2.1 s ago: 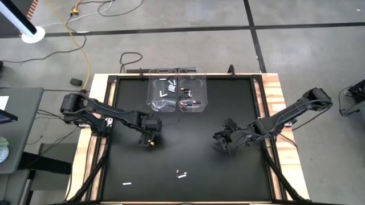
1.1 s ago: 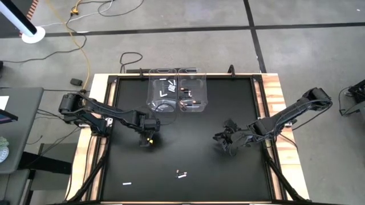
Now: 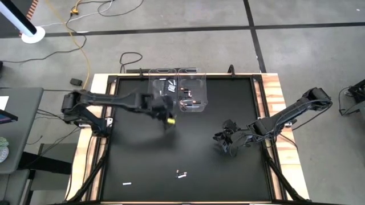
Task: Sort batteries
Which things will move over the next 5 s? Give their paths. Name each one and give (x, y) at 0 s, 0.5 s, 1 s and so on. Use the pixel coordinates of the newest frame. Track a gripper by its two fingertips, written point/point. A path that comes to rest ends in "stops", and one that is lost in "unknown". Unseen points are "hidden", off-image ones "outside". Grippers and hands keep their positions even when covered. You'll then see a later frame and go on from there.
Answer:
robot's left gripper: (174, 118)/(174, 118) (192, 84)/(192, 84) (191, 89)/(192, 91) (192, 85)/(194, 89) (183, 86)/(184, 89) (166, 115)/(168, 119) (145, 140)/(147, 143) (146, 136)/(149, 142) (143, 150)/(143, 158) (127, 175)/(126, 183) (127, 181)/(126, 189)
robot's right gripper: (212, 138)/(214, 135) (211, 132)/(213, 130) (210, 127)/(213, 125) (210, 125)/(213, 123) (211, 128)/(213, 126) (212, 138)/(214, 135) (212, 138)/(214, 136) (211, 138)/(213, 136) (209, 137)/(211, 135) stops

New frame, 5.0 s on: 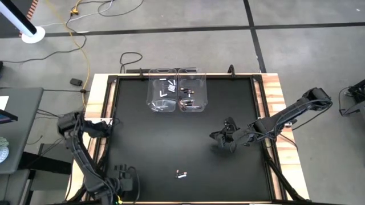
robot's left gripper: (127, 181)/(126, 189) (128, 181)/(127, 188) (128, 184)/(127, 186) (130, 183)/(129, 184) (148, 163)/(148, 164) (162, 115)/(162, 116) (169, 88)/(169, 89) (169, 90)/(169, 91) (167, 91)/(167, 92) (167, 90)/(167, 93) (165, 85)/(167, 89)
robot's right gripper: (209, 135)/(211, 134) (209, 135)/(211, 134) (209, 135)/(211, 134) (210, 136)/(212, 133) (209, 133)/(211, 130) (211, 135)/(213, 131) (212, 130)/(214, 128) (211, 121)/(214, 120) stops

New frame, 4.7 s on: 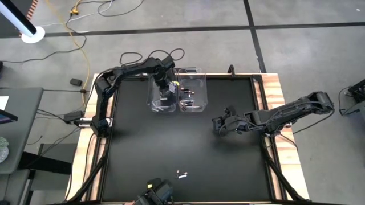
robot's left gripper: (166, 88)/(167, 92) (166, 86)/(168, 89) (169, 108)/(169, 113) (156, 129)/(156, 134) (151, 129)/(151, 133) (145, 133)/(145, 137) (142, 133)/(142, 138) stops
robot's right gripper: (211, 119)/(214, 119) (212, 120)/(215, 119) (210, 120)/(213, 119) (203, 128)/(204, 124) (195, 139)/(196, 134) (183, 158)/(185, 151) (177, 174)/(178, 164) (175, 177)/(174, 170) (177, 176)/(174, 170) (174, 176)/(171, 169) (169, 176)/(167, 170)

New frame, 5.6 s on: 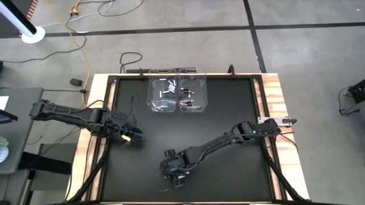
robot's left gripper: (142, 133)/(142, 138) (142, 133)/(142, 138) (142, 133)/(142, 138) (143, 130)/(143, 134) (143, 128)/(143, 132) stops
robot's right gripper: (167, 173)/(167, 172) (169, 164)/(169, 163) (175, 132)/(175, 131) (184, 82)/(185, 82) (188, 89)/(188, 89) (190, 91)/(190, 90) (190, 91)/(191, 89) (193, 87)/(195, 84) (192, 87)/(195, 84) (190, 130)/(192, 125) (196, 166)/(198, 161)

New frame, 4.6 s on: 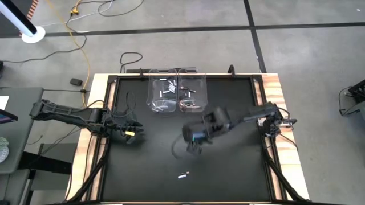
black and copper battery: (185, 173) (185, 173) (185, 173) (185, 173) (185, 173) (185, 172) (185, 170) (184, 170) (180, 165) hidden hidden
robot's right gripper: (193, 138)/(195, 134) (195, 171)/(196, 166) (203, 175)/(203, 171) (205, 168)/(205, 164) (198, 172)/(195, 163) (186, 178)/(184, 169) (185, 173)/(184, 168) (184, 170)/(184, 168) (178, 164)/(178, 163) (172, 138)/(172, 137) (182, 94)/(183, 93)

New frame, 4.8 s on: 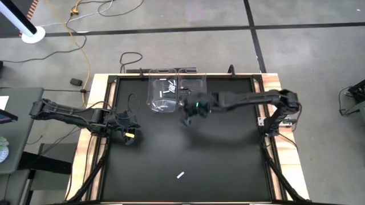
robot's left gripper: (141, 127)/(141, 132) (141, 126)/(142, 131) (142, 125)/(143, 129) (142, 125)/(143, 129) (142, 125)/(143, 129) (142, 125)/(143, 129) (142, 128)/(143, 133) (145, 129)/(147, 136) (155, 137)/(159, 143) (171, 159)/(175, 166) (183, 174)/(186, 181)
robot's right gripper: (178, 108)/(179, 107) (186, 93)/(187, 92) (191, 96)/(192, 96) (190, 98)/(191, 96) (191, 97)/(192, 93) (191, 92)/(194, 88) (187, 98)/(191, 95) (198, 135)/(202, 132) (216, 161)/(219, 158) (228, 170)/(230, 166) (229, 172)/(231, 168)

